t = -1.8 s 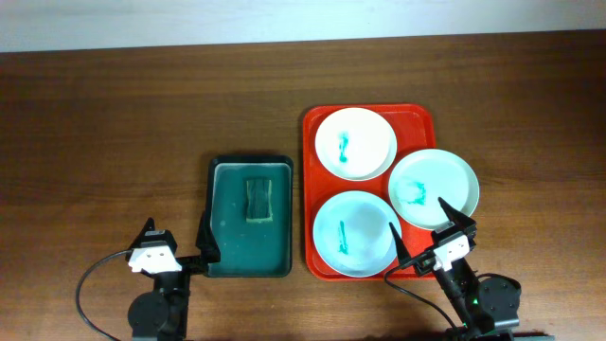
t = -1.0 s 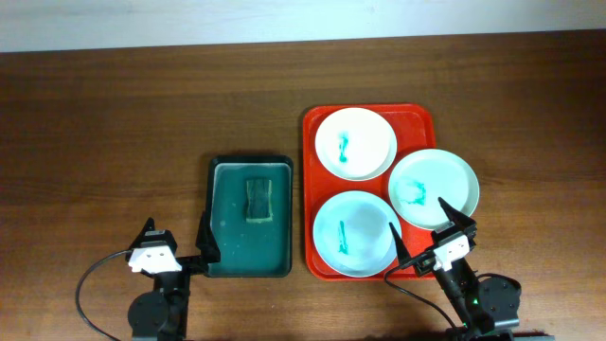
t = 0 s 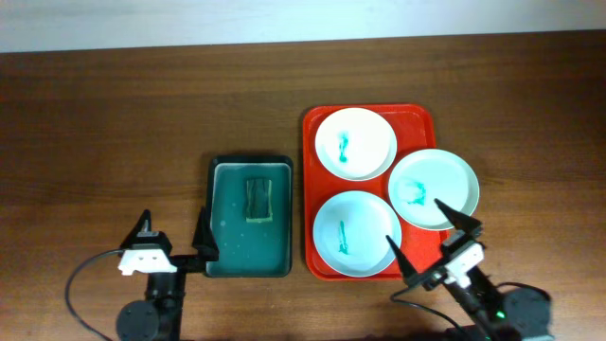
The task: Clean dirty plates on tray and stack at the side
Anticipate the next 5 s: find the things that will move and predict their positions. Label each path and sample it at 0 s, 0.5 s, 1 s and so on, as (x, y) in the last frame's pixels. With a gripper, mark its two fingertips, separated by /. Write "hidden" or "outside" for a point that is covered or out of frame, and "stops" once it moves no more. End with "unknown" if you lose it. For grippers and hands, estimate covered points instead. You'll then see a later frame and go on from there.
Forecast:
green and yellow sponge: (259, 200) (258, 202) (257, 204) (256, 204) (255, 202) (254, 201) (272, 199) (342, 229) (347, 233) (333, 229) (297, 208)
robot's left gripper: (150, 211)/(202, 208) (169, 185)/(219, 179) (255, 217)/(263, 217) (243, 182)/(266, 182) (235, 191)/(263, 192) (253, 207)/(253, 207) (270, 186)/(270, 186) (365, 221)/(365, 221) (343, 214)/(343, 214) (344, 234)/(344, 234) (340, 196)/(340, 196)
robot's right gripper: (387, 235)/(432, 201) (382, 209)/(422, 189) (391, 213)/(422, 208) (391, 213)/(421, 208) (417, 230)/(441, 234) (395, 240)/(418, 242) (401, 233)/(401, 233) stops

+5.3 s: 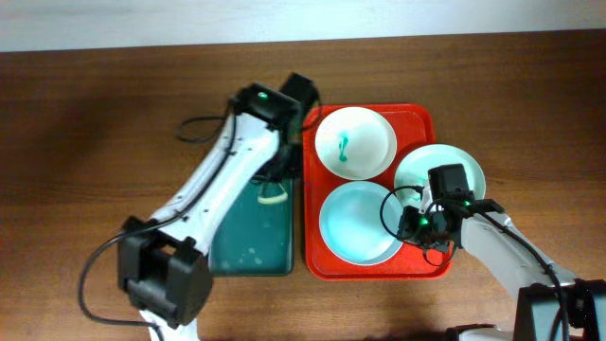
light blue plate: (363, 223) (366, 234) (280, 200) (270, 191) (290, 170) (313, 149) (530, 196) (524, 205) stops
pale green plate: (439, 185) (439, 185) (439, 185) (439, 185) (439, 185) (439, 185) (439, 185) (439, 185) (418, 188) (360, 226) (359, 226)
green and yellow sponge: (272, 192) (256, 221) hidden hidden hidden (255, 216) stops
robot's left gripper: (276, 181)/(276, 181) (232, 213)/(268, 210) (163, 181)/(212, 163) (163, 182)/(212, 164) (163, 182)/(212, 164) (163, 182)/(212, 164) (163, 183)/(212, 164) (163, 183)/(212, 164) (163, 183)/(212, 164) (163, 182)/(212, 164) (248, 217)/(265, 216)
robot's right gripper: (404, 234)/(404, 234) (409, 242)/(409, 242) (325, 185)/(325, 185) (311, 183)/(311, 183) (313, 181)/(313, 181) (370, 154)/(371, 154) (561, 225)/(563, 227) (507, 153)/(528, 164) (472, 190)/(472, 190) (401, 216)/(414, 219) (403, 188)/(427, 189)

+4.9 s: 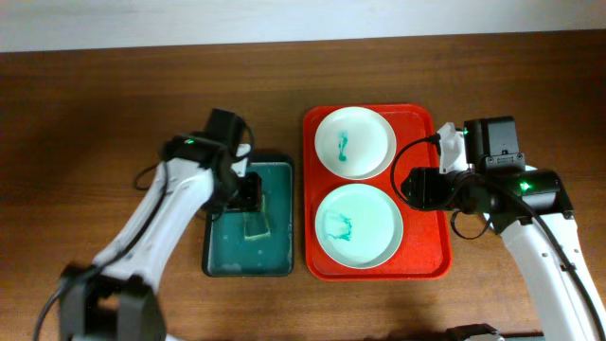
green and yellow sponge: (255, 216) (259, 221) (261, 219) (255, 222) (253, 222) (269, 218) (314, 209) (329, 212) (344, 211) (357, 212) (329, 218)
robot's left gripper: (231, 206)/(259, 205) (258, 226)/(268, 225) (253, 202)/(254, 202) (258, 231)/(258, 231) (240, 211)/(256, 210) (249, 175)/(249, 175) (282, 174)/(282, 174) (354, 218)/(354, 218) (338, 203)/(338, 203) (377, 201)/(377, 201) (324, 208)/(324, 208)
robot's right gripper: (401, 188)/(429, 188) (403, 191)/(427, 191) (403, 192)/(428, 192) (403, 193)/(428, 193) (403, 193)/(428, 193) (396, 210)/(415, 213) (395, 224)/(396, 224) stops

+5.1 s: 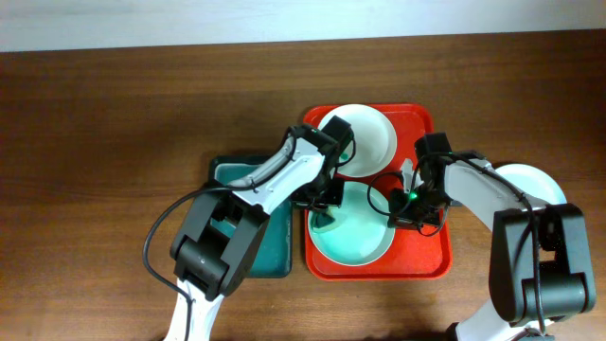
pale green plate: (352, 224) (353, 224) (350, 215) (351, 218) (322, 208) (292, 198) (262, 189) (260, 189) (263, 186) (260, 177) (280, 183)
green and yellow sponge: (324, 220) (347, 243) (319, 217) (268, 194) (264, 204) (260, 214) (257, 224) hidden hidden hidden (258, 211)
robot's left gripper: (324, 213)/(324, 213) (350, 241)/(350, 241) (313, 208)/(313, 208) (267, 181)/(267, 181) (238, 200)/(275, 199) (157, 185)/(209, 166) (154, 199)/(206, 180) stops
robot's right gripper: (393, 225)/(393, 225) (394, 227)/(395, 227) (391, 226)/(391, 226) (392, 227)/(392, 227) (396, 229)/(396, 229) (381, 193)/(381, 192) (311, 180)/(311, 180) (306, 183)/(306, 182) (310, 179)/(310, 179) (307, 172)/(307, 172) (326, 180)/(326, 180)

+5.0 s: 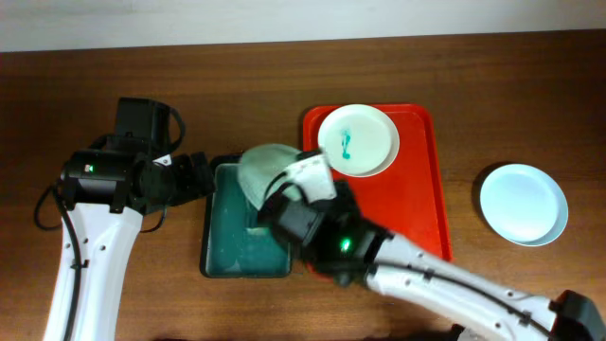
pale green plate: (280, 183) (369, 179) (527, 202) stops
white plate: (359, 140) (359, 140) (359, 140) (359, 140) (357, 148) (359, 183) (364, 219) stops
green and yellow sponge: (258, 211) (259, 210) (259, 210) (259, 210) (259, 210) (259, 210) (259, 210) (259, 210) (257, 218) (255, 220) (254, 223)
robot's left gripper: (154, 200)/(206, 180) (153, 200)/(205, 180) (153, 200)/(205, 180) (153, 200)/(205, 180) (153, 200)/(205, 180) (153, 200)/(205, 180) (153, 197)/(205, 177) (215, 208)/(249, 205) (260, 230)/(260, 230) (246, 204)/(264, 203) (241, 214)/(266, 213)
robot's right gripper: (326, 180)/(326, 180) (446, 163)/(446, 163) (559, 238)/(559, 238) (483, 166)/(500, 177) (393, 148)/(412, 148) (409, 180)/(409, 180) (397, 232)/(408, 238) (412, 205)/(426, 206) (411, 211)/(424, 213) stops

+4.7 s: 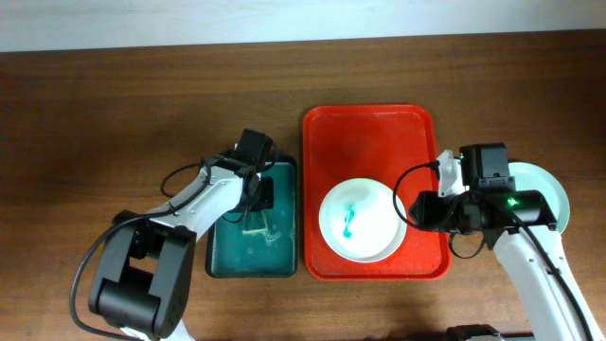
green and yellow sponge: (255, 218) (254, 226) (253, 210) (276, 196) (329, 209) (352, 226) (355, 228) (340, 224) (348, 223) (362, 224) (342, 210)
robot's left gripper: (255, 202)/(255, 202) (246, 217)/(260, 217) (251, 220)/(251, 220) (264, 188)/(264, 188) (361, 200)/(361, 200) (329, 212)/(329, 212) (371, 202)/(371, 202) (343, 219)/(343, 219) (351, 192)/(351, 192) (374, 228)/(374, 228) (336, 195)/(336, 195)
robot's right gripper: (411, 212)/(424, 213) (411, 214)/(425, 215) (415, 209)/(434, 211) (402, 216)/(402, 216) stops

